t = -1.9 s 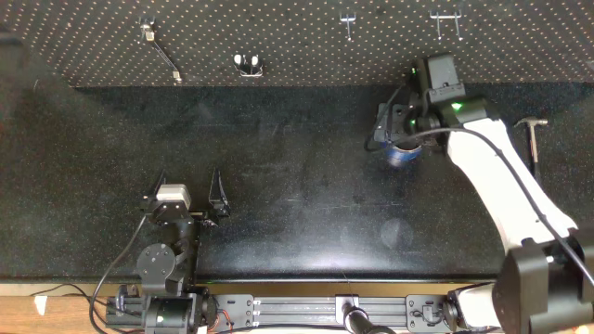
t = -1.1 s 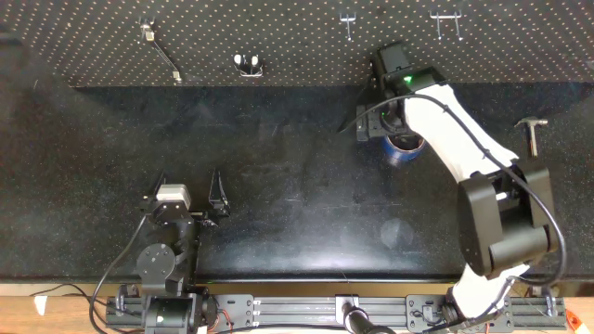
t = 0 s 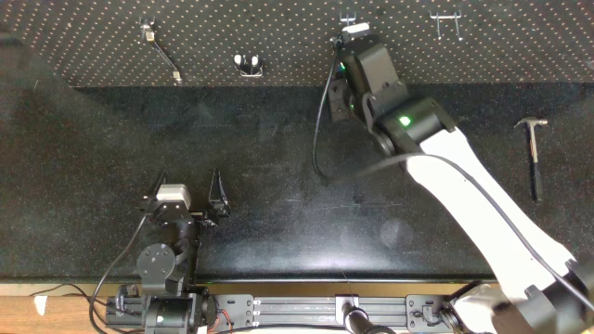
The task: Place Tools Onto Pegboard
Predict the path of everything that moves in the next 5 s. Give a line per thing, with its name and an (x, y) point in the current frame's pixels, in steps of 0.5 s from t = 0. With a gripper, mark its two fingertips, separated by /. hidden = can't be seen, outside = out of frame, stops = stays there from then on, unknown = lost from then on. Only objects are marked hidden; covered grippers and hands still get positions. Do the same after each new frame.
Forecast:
blue tape roll: hidden (368, 71) (358, 54) (351, 38) stops
robot's right gripper: (341, 73)/(342, 73) (343, 70)/(344, 70) (330, 52)/(332, 51) (323, 41)/(325, 40) (311, 34)/(326, 30) (303, 56)/(325, 48) (314, 64)/(334, 57) (340, 118)/(388, 100) (456, 150)/(509, 154) (524, 168)/(575, 180) (516, 172)/(564, 173)

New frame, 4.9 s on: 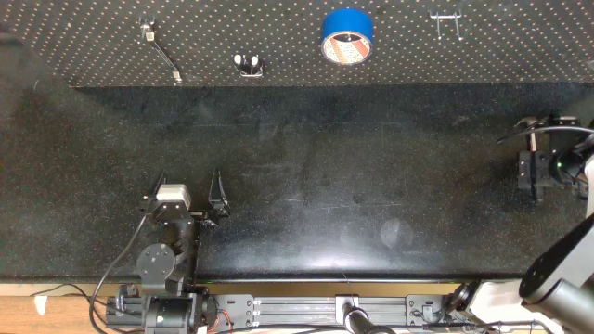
claw hammer with black grip: (535, 159) (535, 159) (535, 159) (535, 159) (535, 159) (536, 159) (550, 126) (511, 91) (462, 67) (454, 65) (448, 66)
robot's right gripper: (518, 171)/(566, 174) (517, 179)/(563, 181) (516, 179)/(561, 181) (529, 180)/(548, 180) (535, 180)/(542, 180) (537, 180)/(540, 180) (541, 154)/(543, 154) (507, 104)/(509, 104) (459, 80)/(461, 80) (452, 82)/(454, 82) (447, 86)/(449, 86)

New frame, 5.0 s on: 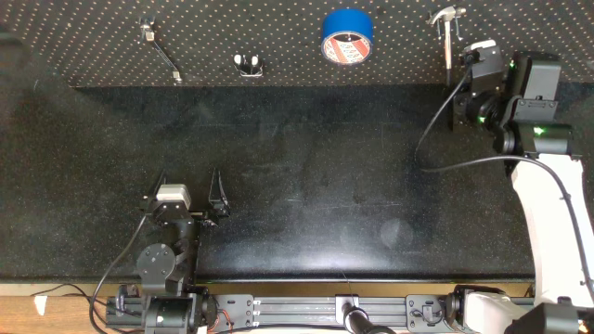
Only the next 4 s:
claw hammer with black grip: (448, 66) (446, 56) (443, 46) stops
robot's right gripper: (447, 86)/(449, 86) (424, 87)/(468, 80) (435, 97)/(485, 88) (436, 146)/(486, 141) (435, 165)/(483, 162) (434, 164)/(484, 159) (427, 166)/(476, 159) stops

